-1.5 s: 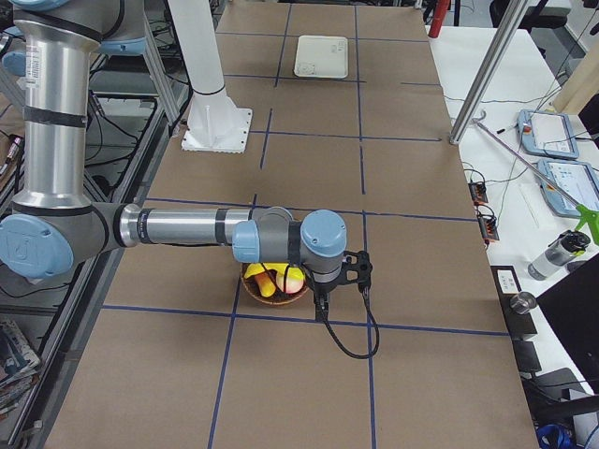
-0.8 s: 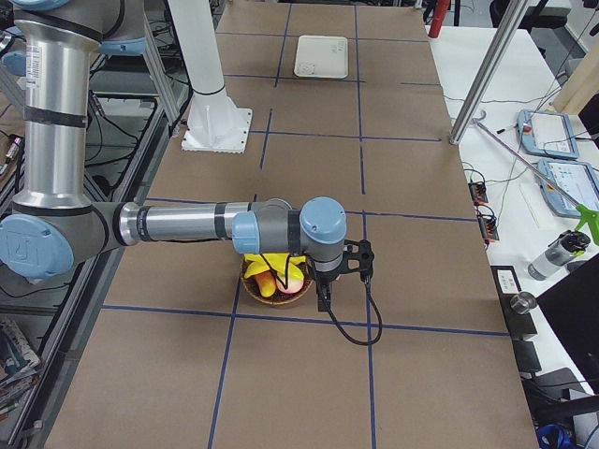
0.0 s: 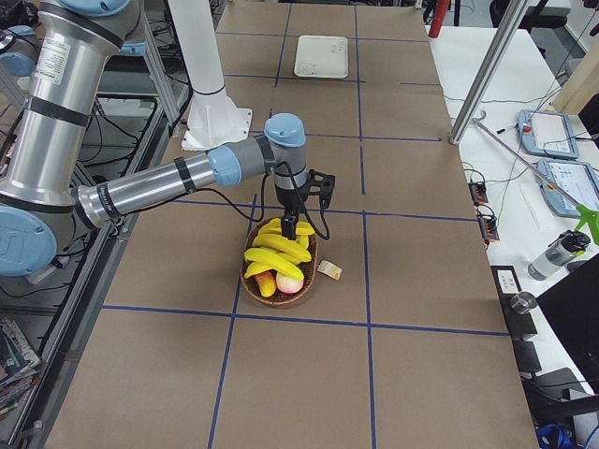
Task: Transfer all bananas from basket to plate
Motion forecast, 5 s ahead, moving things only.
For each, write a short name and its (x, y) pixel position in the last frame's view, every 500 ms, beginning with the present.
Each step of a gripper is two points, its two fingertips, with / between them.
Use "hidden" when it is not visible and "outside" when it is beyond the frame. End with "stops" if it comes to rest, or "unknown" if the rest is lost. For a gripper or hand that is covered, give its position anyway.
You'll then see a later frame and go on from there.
yellow banana: (275, 262) (275, 262) (275, 262) (275, 262) (275, 262) (276, 257) (276, 250) (277, 243) (291, 218) (312, 184) (326, 152)
robot's left gripper: outside outside outside outside outside outside outside outside outside/(320, 1) outside/(333, 2) (346, 12)/(339, 19)
robot's right gripper: (300, 214)/(293, 239) (290, 219)/(279, 242) (280, 228)/(269, 250) (273, 242)/(263, 262) (266, 248)/(257, 266) (261, 250)/(254, 266) (259, 253)/(255, 261) (259, 239)/(255, 247) (276, 213)/(273, 221) (297, 181)/(295, 191) (311, 145)/(308, 153)

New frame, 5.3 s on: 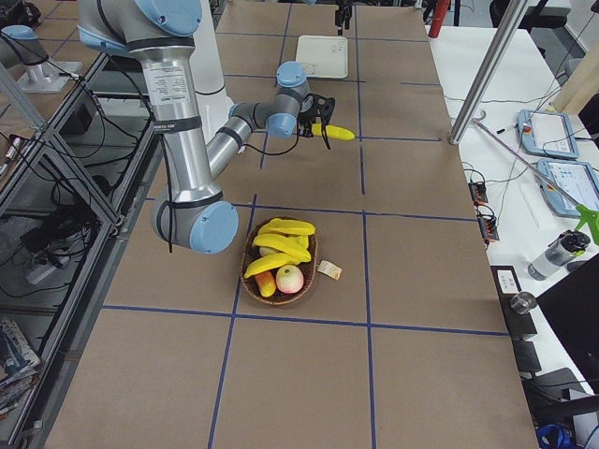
yellow banana: (329, 132) (327, 123) (325, 113) (323, 106) (323, 105) (323, 104) (323, 104) (326, 101) (331, 97) (331, 83) (327, 62)
robot's left gripper: (346, 33)/(340, 38) (337, 63)/(332, 65) (331, 85)/(329, 87) (329, 99)/(329, 101) (325, 106)/(325, 109) (324, 110)/(325, 112) (324, 110)/(325, 111) (325, 109)/(325, 110) (329, 106)/(330, 107) (342, 90)/(344, 92) (335, 64)/(336, 68)
robot's right gripper: (314, 128)/(311, 136) (311, 115)/(310, 124) (308, 105)/(306, 113) (306, 102)/(305, 111) (306, 100)/(305, 109) (306, 100)/(305, 109) (306, 100)/(305, 108) (309, 93)/(306, 114) (311, 95)/(308, 117) (315, 100)/(310, 121) (310, 113)/(305, 132)

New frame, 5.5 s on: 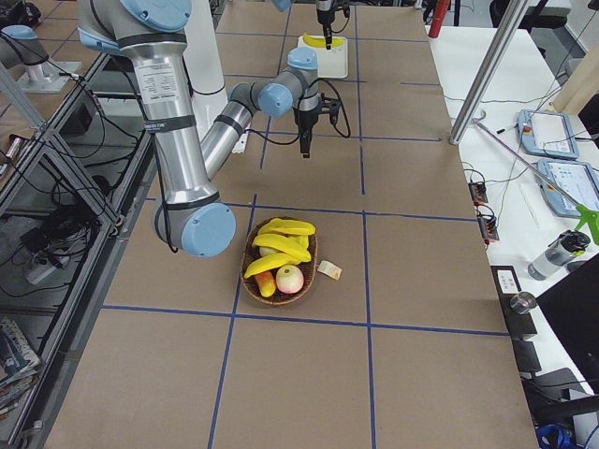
yellow banana: (323, 42) (325, 36) (327, 30) (328, 33) (330, 39) stops
robot's left gripper: (327, 46)/(328, 51) (328, 32)/(329, 36) (330, 31)/(332, 35) (331, 38)/(334, 41) (334, 42)/(337, 45) (335, 43)/(339, 46) (334, 35)/(338, 40) stops
robot's right gripper: (309, 140)/(307, 159) (310, 163)/(311, 182) (310, 163)/(309, 183) (310, 163)/(310, 183) (310, 163)/(310, 183) (310, 163)/(310, 184) (309, 172)/(309, 192) (294, 189)/(295, 211) (291, 191)/(292, 213) (291, 204)/(292, 223) (285, 213)/(287, 231)

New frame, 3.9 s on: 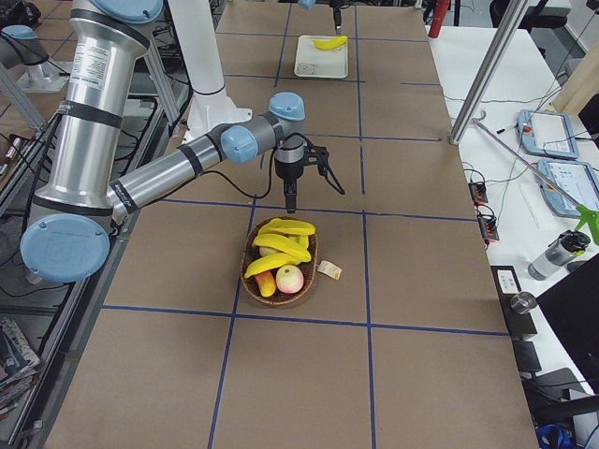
yellow banana: (287, 227) (287, 227) (287, 227) (287, 227) (289, 217) (290, 206) (292, 195) (304, 166) (311, 143) (316, 124) (316, 115)
robot's left gripper: (336, 33)/(337, 37) (336, 33)/(337, 37) (336, 33)/(337, 37) (336, 33)/(337, 37) (336, 33)/(337, 37) (336, 33)/(337, 37) (336, 33)/(337, 37) (338, 33)/(338, 36) (345, 44)/(345, 44) (344, 62)/(346, 60) (336, 83)/(340, 79)
robot's right gripper: (291, 191)/(292, 213) (291, 201)/(293, 221) (286, 212)/(288, 230) (282, 218)/(283, 234) (280, 223)/(282, 236) (282, 222)/(283, 230) (286, 196)/(287, 205) (302, 161)/(300, 170) (309, 142)/(307, 152) (311, 119)/(309, 128) (309, 103)/(308, 113)

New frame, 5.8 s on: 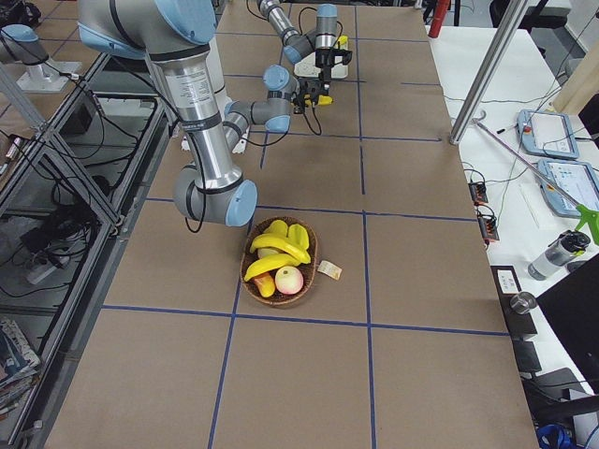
yellow banana: (314, 100) (314, 100) (315, 100) (315, 100) (318, 99) (322, 93) (326, 85) (320, 63) (319, 46) (319, 34) (323, 34)
robot's left gripper: (321, 102)/(325, 99) (318, 108)/(321, 106) (318, 109)/(320, 107) (319, 108)/(320, 107) (321, 108)/(322, 107) (329, 105)/(331, 105) (330, 96)/(332, 98) (323, 71)/(324, 75) (321, 47)/(322, 53) (330, 34)/(333, 39) (338, 30)/(342, 33)
robot's right gripper: (308, 97)/(307, 106) (308, 96)/(307, 106) (308, 96)/(307, 105) (309, 92)/(307, 107) (309, 89)/(307, 111) (311, 94)/(308, 115) (308, 96)/(303, 116) (306, 114)/(303, 133) (310, 140)/(310, 158) (311, 169)/(315, 188) (308, 187)/(313, 209)

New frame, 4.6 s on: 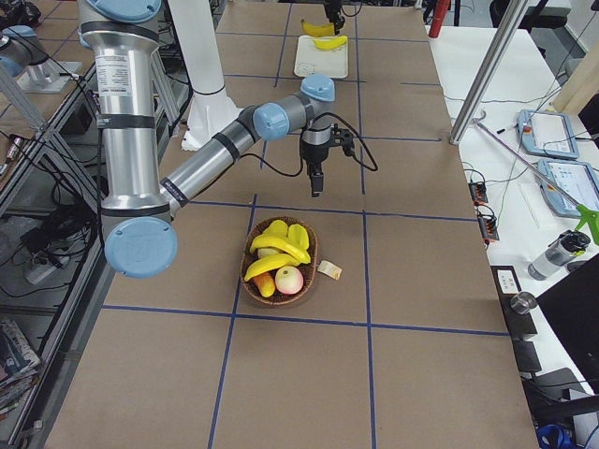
yellow banana: (319, 31) (324, 35) (328, 40) (329, 46) stops
robot's left gripper: (333, 32)/(336, 36) (338, 31)/(342, 34) (339, 41)/(343, 44) (339, 48)/(343, 50) (339, 49)/(345, 51) (336, 45)/(347, 50) (337, 42)/(348, 46) (335, 33)/(342, 39) (326, 14)/(328, 22) (324, 19)/(322, 27) (322, 24)/(319, 32)
robot's right gripper: (310, 176)/(315, 196) (307, 188)/(313, 210) (307, 188)/(313, 210) (307, 188)/(313, 209) (307, 188)/(313, 209) (307, 188)/(313, 209) (307, 188)/(313, 209) (307, 188)/(313, 209) (307, 188)/(313, 210) (306, 192)/(310, 214) (291, 207)/(292, 230)

